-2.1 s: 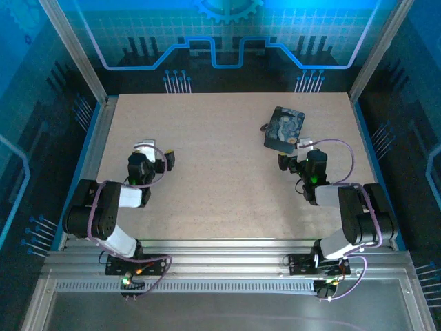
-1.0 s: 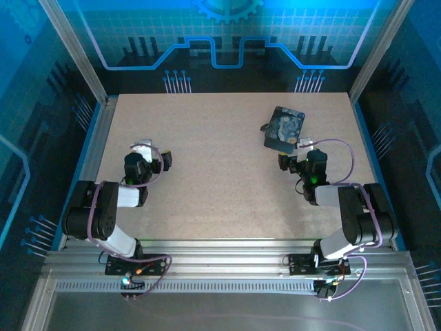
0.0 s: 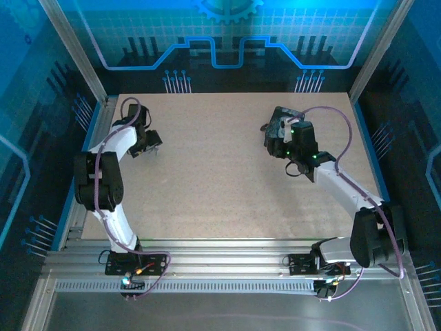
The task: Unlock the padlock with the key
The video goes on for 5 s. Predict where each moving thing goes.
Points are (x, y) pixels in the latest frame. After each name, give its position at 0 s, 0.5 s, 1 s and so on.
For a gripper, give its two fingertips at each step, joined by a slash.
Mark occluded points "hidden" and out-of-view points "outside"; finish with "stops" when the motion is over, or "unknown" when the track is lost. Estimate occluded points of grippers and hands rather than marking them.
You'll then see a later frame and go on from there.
small keys on a ring: (152, 150) (152, 150) (152, 150) (154, 150) (152, 148) (152, 148) (157, 154) (161, 159) (162, 160) stops
robot's left gripper: (140, 152)/(155, 144) (149, 151)/(157, 147) (154, 151)/(156, 150) (158, 154)/(158, 154) (144, 142)/(155, 137) (148, 148)/(156, 145) (153, 150)/(156, 149) (165, 157)/(165, 157) (161, 157)/(171, 154) (165, 162)/(170, 160) (167, 161)/(168, 161)
robot's right gripper: (271, 142)/(283, 141) (266, 143)/(278, 142) (266, 144)/(277, 143) (266, 144)/(277, 144) (264, 146)/(276, 145) (262, 147)/(274, 146) (261, 148)/(273, 147) (262, 149)/(274, 148) (264, 151)/(276, 150) stops

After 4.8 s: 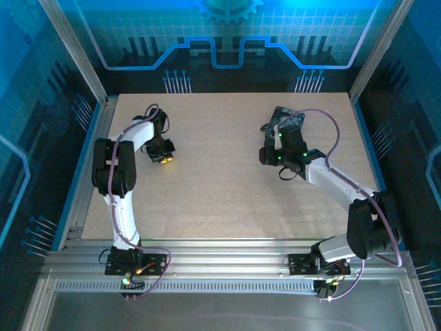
small keys on a ring: (165, 160) hidden hidden (276, 203) stops
blue Starry Night tin box: (284, 130) (284, 130) (284, 130) (284, 130) (284, 130) (270, 127) (249, 132) (249, 132) (238, 139) (229, 140) (226, 140)
robot's left gripper: (166, 161)/(168, 160) (174, 160)/(174, 160) (256, 186)/(256, 186) (265, 200)/(275, 203) (233, 183)/(247, 184) (204, 173)/(218, 171) (196, 164)/(209, 162) (193, 163)/(207, 160) (192, 162)/(206, 159) (188, 161)/(202, 157) (195, 158)/(208, 152)
robot's right gripper: (263, 154)/(275, 153) (265, 155)/(278, 154) (299, 153)/(315, 158) (303, 160)/(317, 167) (293, 134)/(306, 143) (271, 136)/(280, 139) (244, 144)/(257, 145) (263, 115)/(278, 118) (249, 141)/(260, 142) (224, 160)/(236, 159) (239, 125)/(251, 125)

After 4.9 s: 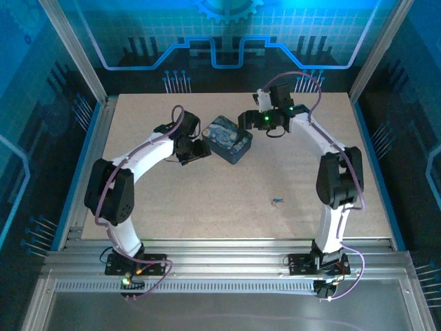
blue Starry Night tin box: (227, 140) (225, 141) (214, 142) (205, 143) (205, 143) (201, 143) stops
robot's left gripper: (193, 160)/(206, 155) (196, 154)/(209, 149) (186, 154)/(199, 148) (181, 152)/(194, 146) (178, 149)/(192, 143) (175, 151)/(189, 145) (177, 156)/(191, 150) (211, 167)/(224, 160) (217, 171)/(231, 165) stops
robot's right gripper: (239, 124)/(252, 124) (237, 140)/(249, 141) (210, 162)/(222, 160) (212, 152)/(224, 151) (214, 150)/(225, 149) (192, 169)/(203, 165) (210, 160)/(221, 157) (245, 159)/(257, 159) (274, 188)/(286, 190) (270, 200)/(281, 204) (270, 201)/(278, 204)

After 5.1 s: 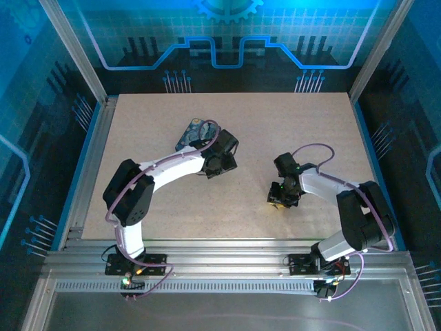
small keys on a ring: (276, 203) (276, 203) (260, 190) (244, 178) (235, 173) (234, 180) (234, 183) stops
robot's left gripper: (215, 171)/(229, 165) (214, 170)/(228, 164) (209, 169)/(222, 163) (222, 179)/(232, 168) (227, 180)/(233, 165) (232, 178)/(236, 167) (206, 177)/(212, 165) (198, 178)/(207, 167) (194, 177)/(203, 167) (211, 188)/(222, 180) (226, 184)/(234, 179)
robot's right gripper: (272, 202)/(278, 204) (271, 199)/(272, 199) (253, 184)/(254, 184) (242, 171)/(243, 171) (236, 171)/(237, 171) (233, 171)/(234, 171) (236, 182)/(245, 181) (234, 184)/(241, 183) (237, 183)/(240, 183) stops

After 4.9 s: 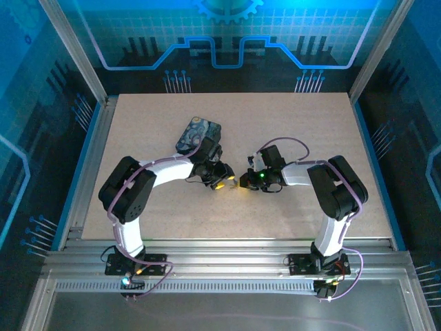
small keys on a ring: (236, 184) (235, 184) (235, 184) (235, 183) (230, 179) (225, 178) (222, 177) (220, 175) (218, 173) stops
robot's left gripper: (224, 184)/(232, 178) (229, 185)/(235, 180) (230, 185)/(235, 181) (221, 181)/(228, 175) (226, 182)/(233, 173) (227, 183)/(231, 175) (227, 177)/(228, 175) (224, 175)/(224, 175) (219, 170)/(219, 170) stops
robot's right gripper: (239, 185)/(239, 185) (239, 185)/(239, 185) (239, 185)/(239, 185) (238, 183)/(238, 183) (234, 180)/(234, 180) (228, 177)/(228, 177) (228, 177)/(229, 177) (229, 178)/(231, 177) (222, 171)/(228, 172) (217, 174)/(223, 176) (215, 175)/(219, 176)

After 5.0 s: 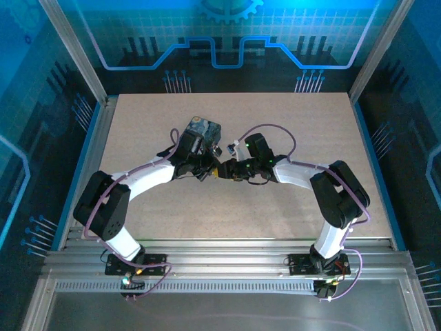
small keys on a ring: (216, 173) (215, 173) (216, 172) (222, 167) (227, 163) stops
robot's left gripper: (219, 166)/(219, 166) (220, 166)/(220, 166) (220, 167)/(220, 167) (212, 171)/(219, 162) (212, 170)/(217, 164) (218, 162)/(223, 155) (219, 162)/(223, 156) (223, 160)/(225, 156) (226, 159)/(226, 158) stops
robot's right gripper: (215, 175)/(219, 176) (216, 175)/(218, 175) (217, 175)/(218, 176) (223, 175)/(223, 175) (227, 168)/(227, 168) (228, 168)/(229, 168) (228, 168)/(229, 168) (228, 168)/(228, 168) (227, 168)/(227, 168) (226, 167)/(231, 168) (229, 161)/(234, 162)

